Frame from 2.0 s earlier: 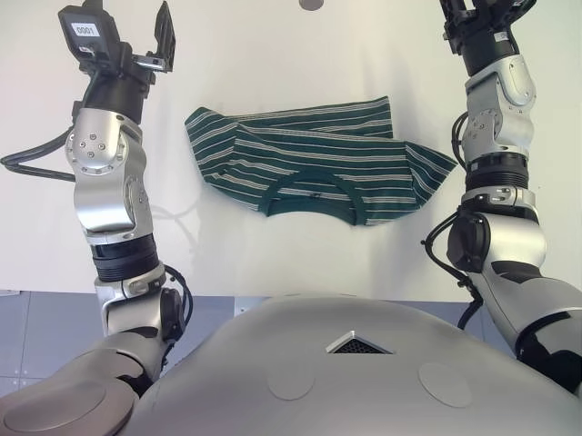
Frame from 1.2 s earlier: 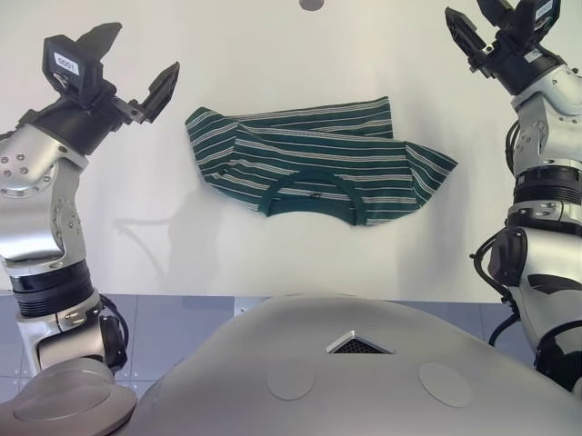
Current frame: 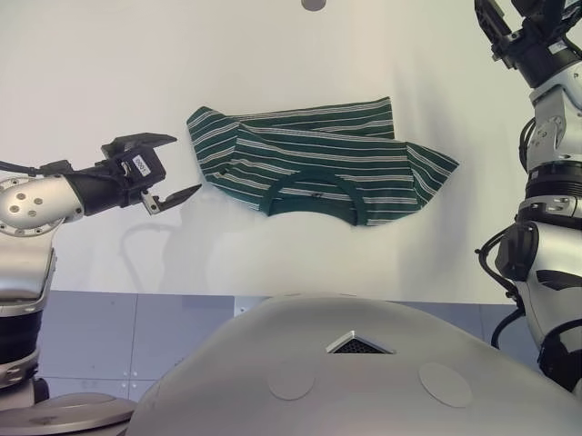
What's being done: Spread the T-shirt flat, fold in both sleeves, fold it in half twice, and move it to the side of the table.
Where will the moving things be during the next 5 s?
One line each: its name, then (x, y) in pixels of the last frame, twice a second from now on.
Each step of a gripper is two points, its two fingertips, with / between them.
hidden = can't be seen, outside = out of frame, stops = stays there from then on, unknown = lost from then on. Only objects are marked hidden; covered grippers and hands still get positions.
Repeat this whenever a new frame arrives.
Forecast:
green striped T-shirt: (316, 161) (316, 161) (316, 161) (316, 162) (308, 165) (307, 166) (307, 144) (306, 83) (306, 23) (311, 11) (317, 11)
left gripper: (176, 139)/(202, 184) (210, 144)/(220, 174) (217, 170)/(218, 194) (214, 183)/(215, 189) (203, 186)/(204, 191) (202, 185)/(203, 191) (200, 183)/(202, 188) outside outside outside outside
right gripper: (474, 0)/(507, 0) (453, 5)/(481, 0) (445, 11)/(473, 0) (424, 37)/(447, 18) (421, 220)/(420, 194) (403, 217)/(404, 202) (401, 215)/(402, 210) outside outside outside outside

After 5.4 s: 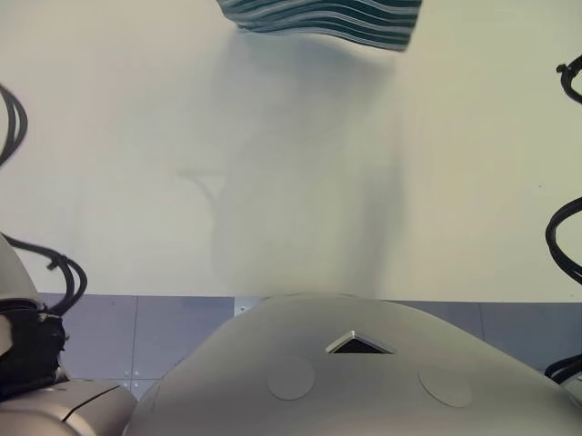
green striped T-shirt: (322, 11) (323, 106) (329, 177) (332, 172) (334, 156) (334, 153) (332, 153) (332, 154) (333, 154) (326, 153) (321, 153)
left gripper: outside (185, 150)/(185, 158) (215, 264)/(217, 282) (184, 239)/(198, 249) (175, 198)/(194, 201) (202, 195)/(211, 199) (210, 195)/(214, 199) (241, 202)/(245, 205) (271, 208)/(276, 212) (244, 190)/(256, 199) (220, 184)/(236, 203)
right gripper: outside (471, 155)/(471, 146) (454, 261)/(451, 247) (396, 170)/(404, 154) (377, 49)/(396, 40) (426, 0)/(451, 0) (454, 30)/(481, 29) (459, 103)/(480, 103) (464, 177)/(479, 176) (416, 181)/(426, 176) (389, 200)/(391, 187)

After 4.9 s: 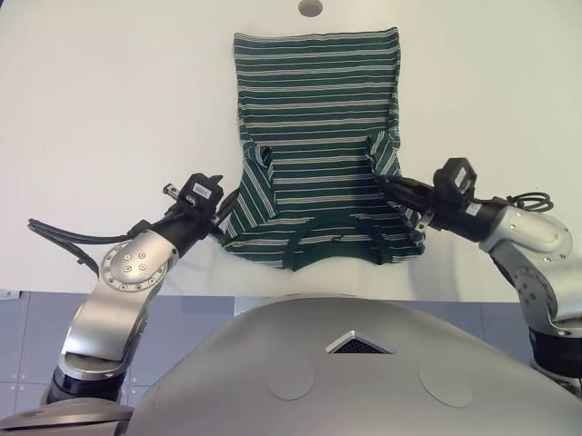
green striped T-shirt: (321, 153) (321, 153) (321, 153) (323, 147) (323, 133) (321, 115) (320, 115) (346, 126) (366, 116) (338, 116) (338, 118)
left gripper: (223, 175)/(241, 188) (208, 221)/(215, 265) (234, 230)/(236, 257) (224, 181)/(225, 197) (221, 113)/(221, 119) (228, 46)/(234, 55) (188, 16)/(210, 21) (121, 0)/(170, 0) (145, 0)/(190, 7) (205, 31)/(237, 57) (249, 107)/(263, 135)
right gripper: (378, 183)/(383, 176) (431, 267)/(425, 228) (414, 251)/(406, 223) (430, 192)/(426, 174) (432, 120)/(433, 111) (400, 59)/(410, 46) (333, 107)/(341, 87) (351, 159)/(354, 135) (359, 70)/(375, 52) (294, 42)/(307, 18) (344, 131)/(351, 106)

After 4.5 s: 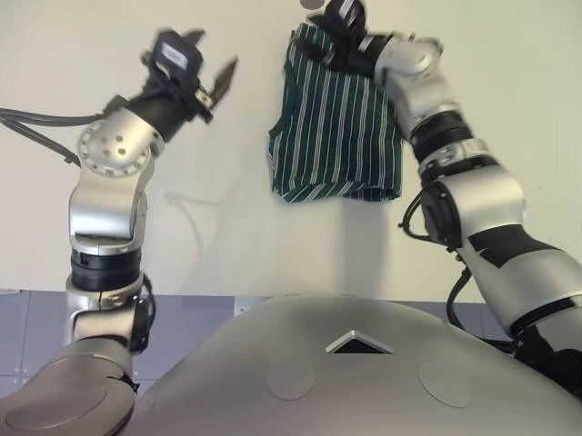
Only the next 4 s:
green striped T-shirt: (338, 116) (338, 118) (337, 119) (331, 155) (330, 163) (329, 148) (294, 126) (149, 108) (109, 102)
left gripper: (205, 31)/(237, 57) (249, 107)/(263, 135) (283, 170)/(282, 193) (270, 217)/(270, 226) (271, 168)/(271, 175) (292, 83)/(299, 103) (276, 97)/(288, 121) (143, 119)/(164, 123) (107, 46)/(141, 48)
right gripper: (294, 42)/(307, 18) (344, 131)/(351, 106) (383, 199)/(384, 180) (392, 222)/(392, 214) (399, 171)/(400, 163) (393, 84)/(402, 69) (381, 64)/(396, 48) (384, 56)/(402, 45) (442, 28)/(466, 25)

